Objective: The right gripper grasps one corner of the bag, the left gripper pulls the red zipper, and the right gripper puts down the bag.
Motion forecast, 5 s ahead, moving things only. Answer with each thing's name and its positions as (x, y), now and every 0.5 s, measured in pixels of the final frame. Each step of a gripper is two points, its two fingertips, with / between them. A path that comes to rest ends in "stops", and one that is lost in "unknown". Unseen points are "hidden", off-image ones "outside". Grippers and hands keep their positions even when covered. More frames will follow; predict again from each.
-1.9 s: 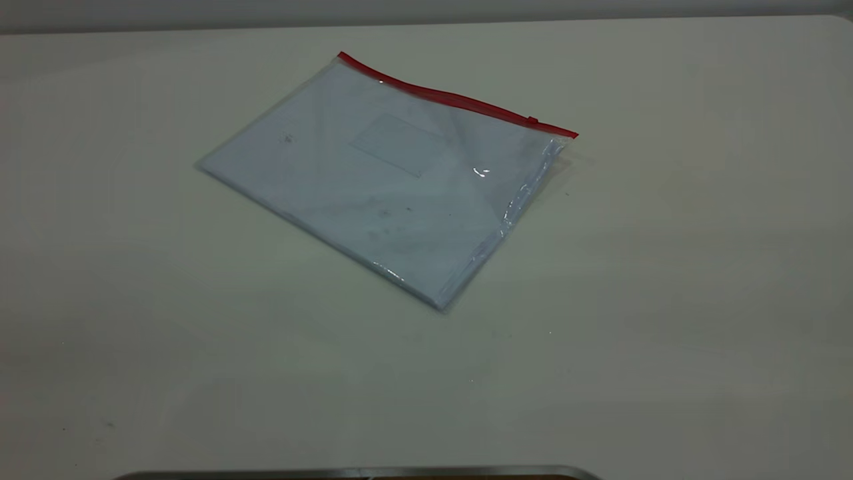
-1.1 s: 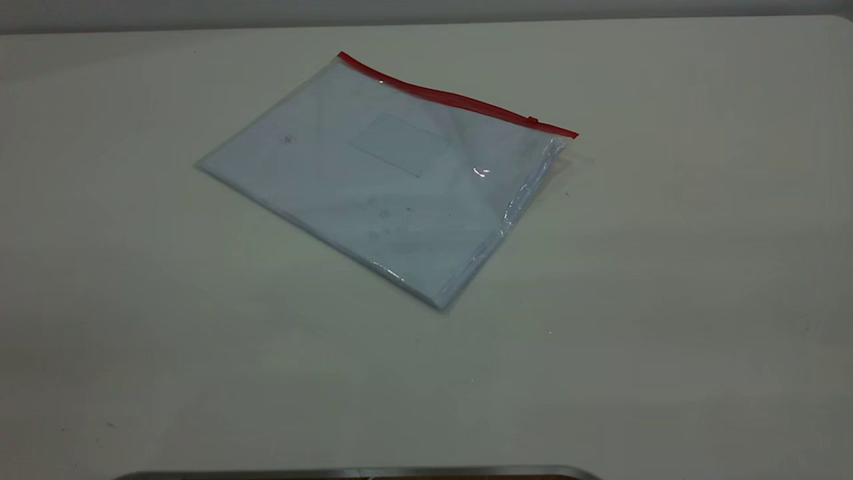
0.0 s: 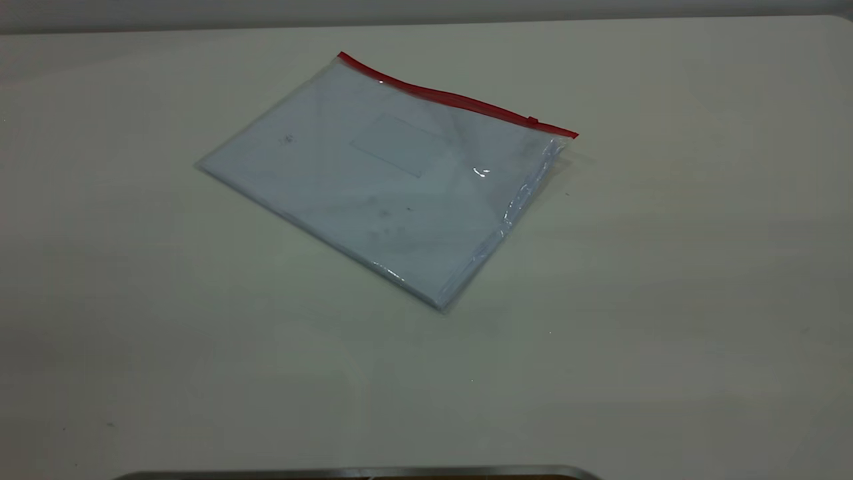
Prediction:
clear plastic bag with red zipper: (389, 175) (389, 175) (389, 175) (389, 175) (389, 175) (386, 181) (370, 212) (398, 203) (371, 218) (347, 230) (344, 232)
robot's left gripper: outside outside outside outside outside outside outside (213, 17)/(253, 17) (375, 61)/(395, 68) (446, 77)/(461, 87) (449, 88)/(460, 96)
robot's right gripper: outside outside (728, 48)/(782, 52) (587, 123)/(625, 132) (548, 150)/(580, 160) (522, 138)/(546, 150) (490, 154)/(491, 154) (548, 97)/(550, 95) (452, 111)/(453, 109) (440, 117)/(441, 116) (438, 117)/(439, 115)

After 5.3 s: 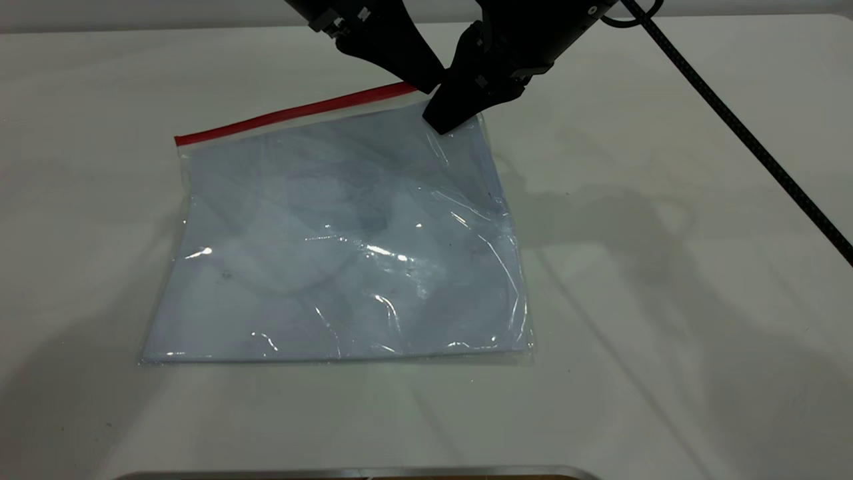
clear plastic bag with red zipper: (344, 232) (344, 227) (368, 215) (397, 187) (417, 138) (416, 124) (436, 159) (456, 193) (456, 204) stops
robot's left gripper: (450, 91)/(458, 97) (447, 96)/(452, 101) (454, 80)/(456, 81) (432, 67)/(434, 68) (320, 87)/(321, 88) (225, 124)/(227, 126) (182, 135)/(188, 139) outside outside outside outside
robot's right gripper: (438, 116)/(439, 115) (438, 108)/(439, 106) (456, 79)/(458, 77) (472, 35)/(473, 34) outside outside outside (544, 73)/(553, 71) (588, 89)/(631, 86) (548, 65)/(570, 88) outside

